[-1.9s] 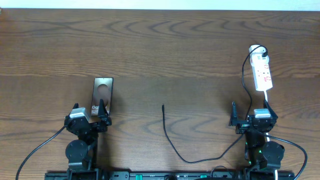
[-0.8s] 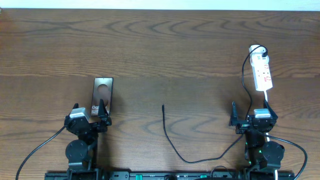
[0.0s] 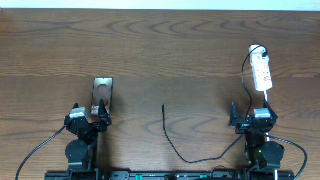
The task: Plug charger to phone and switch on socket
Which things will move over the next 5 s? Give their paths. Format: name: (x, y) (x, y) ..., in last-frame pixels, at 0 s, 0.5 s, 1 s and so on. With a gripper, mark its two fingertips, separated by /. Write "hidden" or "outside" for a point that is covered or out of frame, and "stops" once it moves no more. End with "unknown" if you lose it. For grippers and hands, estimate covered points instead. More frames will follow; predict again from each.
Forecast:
robot's left gripper: (79, 105)/(102, 101) (79, 105)/(102, 101) (79, 105)/(102, 101) (79, 105)/(102, 101) (79, 105)/(102, 101) (78, 105)/(102, 101) (71, 90)/(97, 86) (72, 64)/(98, 62) (80, 72)/(104, 71) (79, 73)/(106, 72) (80, 77)/(106, 76)

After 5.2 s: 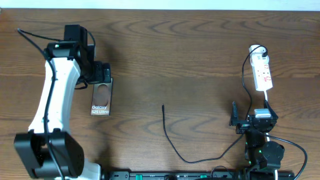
robot's left gripper: (82, 81)/(108, 80) (89, 91)/(112, 90) (91, 94)/(114, 94) (92, 92)/(114, 92) (93, 96)/(115, 96) stops

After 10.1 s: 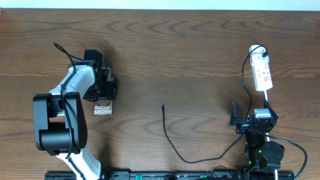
Galaxy smartphone: (104, 96) (104, 96) (103, 92) (102, 89) (110, 79) (131, 60) (138, 51) (141, 47) stops
robot's left gripper: (96, 98)/(113, 99) (96, 97)/(113, 99) (96, 97)/(113, 98) (94, 91)/(111, 93) (104, 81)/(121, 81) (128, 65)/(138, 57) (140, 57)/(141, 41) (142, 55)/(140, 34) stops

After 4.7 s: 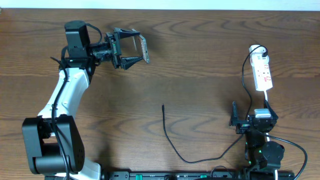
Galaxy smartphone: (141, 46) (140, 45) (140, 44) (140, 43) (138, 39) (133, 39) (130, 42) (130, 45) (130, 45) (130, 45) (135, 46)
robot's left gripper: (142, 55)/(140, 34) (142, 55)/(140, 34) (142, 53)/(139, 32) (142, 52)/(139, 32) (140, 47)/(137, 27) (132, 43)/(131, 25) (131, 51)/(132, 33) (129, 54)/(132, 36) (130, 54)/(133, 37) (129, 53)/(132, 36) (132, 54)/(135, 37)
robot's right gripper: (234, 103)/(263, 101) (234, 103)/(263, 101) (234, 103)/(263, 101) (234, 103)/(263, 101) (234, 103)/(263, 101) (234, 103)/(263, 101) (234, 103)/(263, 101) (233, 101)/(263, 97) (231, 97)/(260, 89) (216, 65)/(236, 47) (194, 57)/(203, 46)

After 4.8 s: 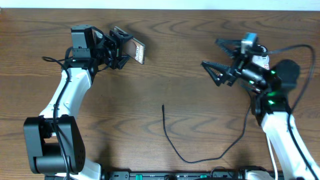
Galaxy smartphone: (130, 45) (140, 47) (149, 50) (160, 54) (168, 57) (172, 60) (176, 61) (179, 63) stops
robot's left gripper: (130, 54)/(132, 36) (136, 55)/(140, 38) (147, 58)/(152, 42) (158, 62)/(165, 47) (165, 66)/(172, 50) (169, 68)/(176, 51) (173, 70)/(180, 54) stops
robot's right gripper: (203, 62)/(215, 43) (188, 53)/(197, 49) (179, 59)/(191, 56) (172, 67)/(185, 62) (173, 67)/(186, 62) (174, 66)/(189, 63) (170, 68)/(185, 64) (173, 67)/(183, 65) (174, 68)/(182, 67) stops

